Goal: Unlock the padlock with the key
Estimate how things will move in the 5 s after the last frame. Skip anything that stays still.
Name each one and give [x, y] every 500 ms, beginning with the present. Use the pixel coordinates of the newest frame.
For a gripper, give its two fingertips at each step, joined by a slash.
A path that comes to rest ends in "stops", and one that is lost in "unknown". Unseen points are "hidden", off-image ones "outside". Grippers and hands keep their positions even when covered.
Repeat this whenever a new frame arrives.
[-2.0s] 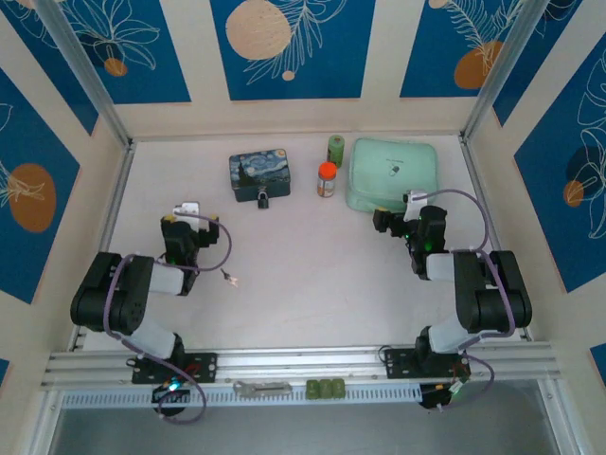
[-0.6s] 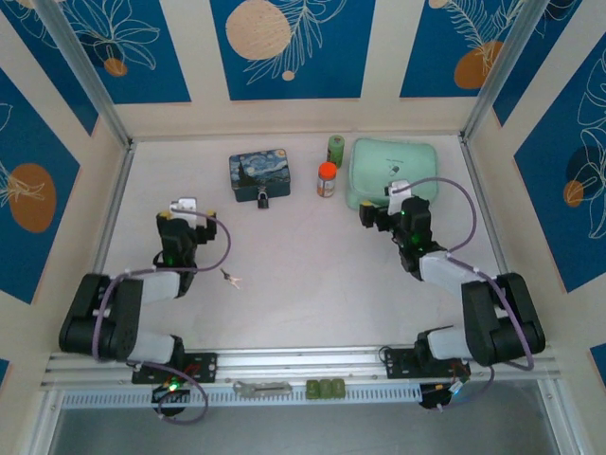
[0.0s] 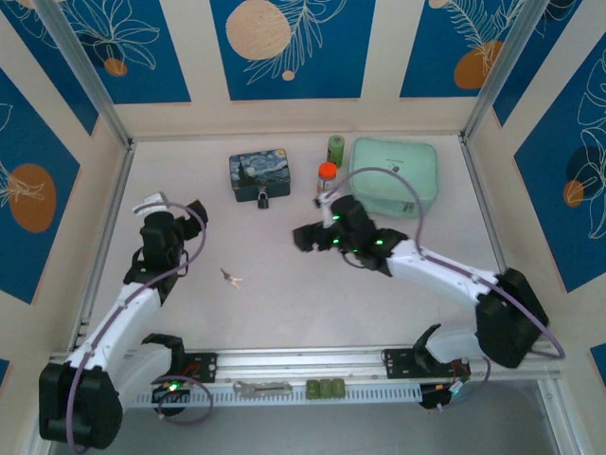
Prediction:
small bunch of keys: [230, 278] hidden [232, 280] [240, 283] [255, 278] [274, 251] [292, 275] [292, 276] [292, 275] [294, 273] [294, 267]
robot's left gripper: [162, 219]/[193, 204] [152, 250]/[176, 227] [176, 257]/[196, 236] [200, 269]/[212, 248] [229, 270]/[236, 249] [233, 269]/[242, 247] [234, 267]/[247, 246] [238, 258]/[250, 238] [238, 247]/[252, 228] [260, 236]/[271, 221] [268, 239]/[278, 225]
robot's right gripper: [300, 231]/[326, 222] [228, 279]/[242, 267] [229, 277]/[237, 270] [241, 276]/[241, 276] [261, 275]/[261, 275] [274, 249]/[274, 249] [299, 268]/[310, 263] [288, 270]/[299, 262] [297, 267]/[297, 267] [296, 253]/[296, 253] [295, 252]/[295, 252]

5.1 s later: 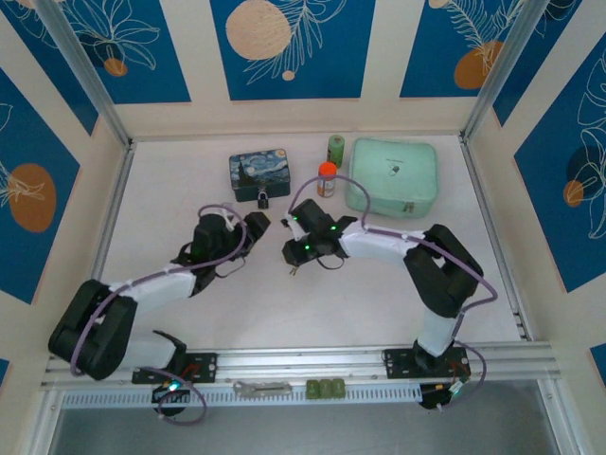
small bunch of keys: [294, 265] hidden [293, 265] [297, 259] [299, 245] [300, 235] [301, 230] [302, 227] [304, 227] [311, 227] [310, 228]
robot's left gripper: [258, 234]/[269, 220] [242, 238]/[254, 222] [245, 240]/[256, 224] [260, 243]/[269, 226] [274, 237]/[282, 222] [287, 231]/[292, 218] [295, 226]/[298, 218] [298, 223]/[298, 221] [301, 222]/[301, 222] [307, 225]/[308, 225] [306, 225]/[307, 225]
robot's right gripper: [289, 256]/[294, 254] [292, 267]/[303, 258] [292, 256]/[292, 255] [302, 255]/[302, 255] [304, 243]/[304, 243] [305, 229]/[305, 229] [308, 224]/[309, 224] [306, 223]/[306, 223] [308, 216]/[318, 220] [307, 221]/[312, 221] [306, 223]/[310, 223]

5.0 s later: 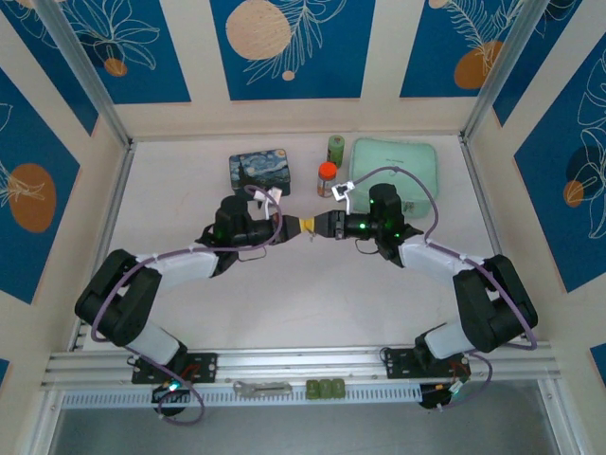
black padlock: [262, 199] [262, 199] [262, 199] hidden hidden hidden hidden hidden [272, 206] [279, 212] [285, 216]
blue Starry Night tin box: [259, 175] [259, 175] [259, 175] [259, 175] [259, 175] [259, 175] [260, 175] [261, 177] [266, 182] [276, 188] [284, 192]
robot's left gripper: [306, 225]/[307, 225] [303, 216]/[303, 216] [303, 218]/[303, 218] [303, 218]/[304, 217] [250, 207]/[270, 199] [252, 205]/[269, 202] [258, 201]/[269, 199] [269, 200]/[271, 200] [276, 204]/[277, 202] [290, 213]/[290, 211] [289, 215]/[289, 213]
robot's right gripper: [306, 223]/[310, 223] [307, 226]/[310, 226] [307, 226]/[310, 226] [307, 223]/[307, 223] [311, 226]/[311, 227] [313, 228]/[313, 228] [313, 228]/[313, 228] [314, 229]/[314, 229] [313, 233]/[314, 233] [303, 235]/[303, 236] [302, 231]/[302, 231]

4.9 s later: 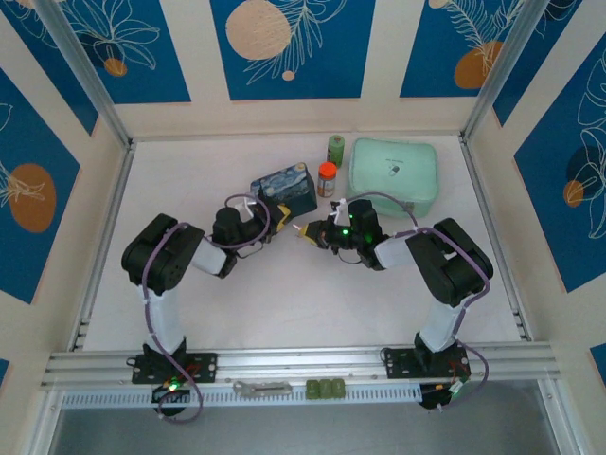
robot's right gripper: [302, 232]/[303, 232] [297, 228]/[297, 228] [298, 229]/[298, 229] [302, 232]/[302, 233] [300, 230]/[300, 230] [298, 229]/[298, 229] [297, 228]/[298, 228] [296, 229]/[296, 229] [296, 228]/[296, 228] [297, 219]/[297, 219] [295, 224]/[295, 224]

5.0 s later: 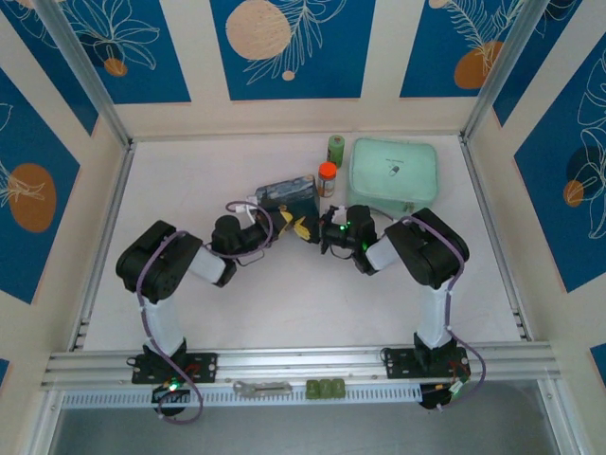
small bunch of keys: [294, 227] [305, 235] [310, 238] [308, 224] [304, 224] [304, 223] [304, 223] [306, 220] [322, 224] [322, 227] [321, 231]
black padlock: [288, 222] [279, 230] [279, 232] stops
robot's left gripper: [290, 218]/[291, 217] [278, 228]/[279, 226] [271, 240]/[277, 230] [271, 247]/[277, 236] [288, 235]/[295, 225] [298, 226]/[302, 218] [301, 222]/[302, 221] [301, 216]/[301, 216] [317, 222]/[317, 222] [317, 227]/[317, 227] [314, 225]/[314, 225]
robot's right gripper: [295, 224]/[295, 225] [306, 230]/[306, 230] [314, 240]/[314, 240] [310, 221]/[310, 221] [307, 219]/[307, 219] [306, 215]/[306, 215] [307, 217]/[307, 217] [326, 211]/[334, 219] [326, 213]/[330, 215] [317, 221]/[319, 222] [318, 225]/[320, 225]

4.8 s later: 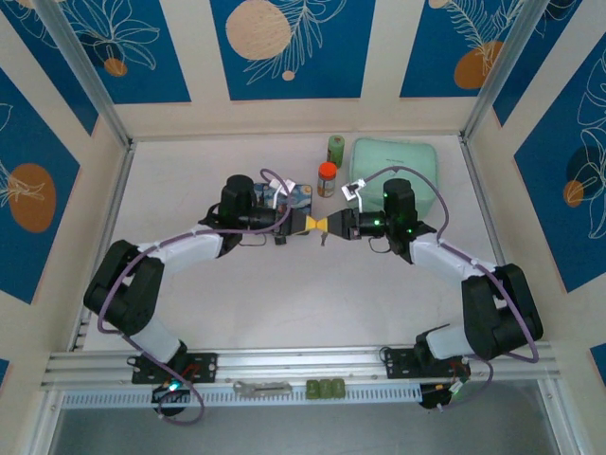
small bunch of keys: [321, 230] [320, 232] [320, 237] [321, 241] [322, 240] [323, 239] [324, 241] [325, 243] [322, 241] [317, 238] [315, 236]
black padlock: [279, 235] [279, 235] [279, 235] [280, 235] [283, 233] [287, 231] [298, 229] stops
blue Starry Night tin box: [280, 209] [280, 209] [280, 209] [281, 207] [283, 206] [284, 205] [293, 204] [301, 206] stops
robot's left gripper: [315, 224]/[315, 224] [313, 224]/[314, 224] [264, 231]/[279, 224] [267, 235]/[281, 230] [278, 231]/[286, 227] [285, 234]/[293, 231] [296, 228]/[296, 228] [305, 230]/[305, 229] stops
robot's right gripper: [318, 225]/[319, 226] [319, 225]/[320, 225] [323, 236]/[323, 236] [322, 237]/[323, 237] [323, 237]/[323, 237] [324, 236]/[324, 236] [326, 239]/[326, 239] [328, 239]/[328, 239] [324, 237]/[324, 237] [320, 235]/[320, 235] [317, 234]/[318, 234]

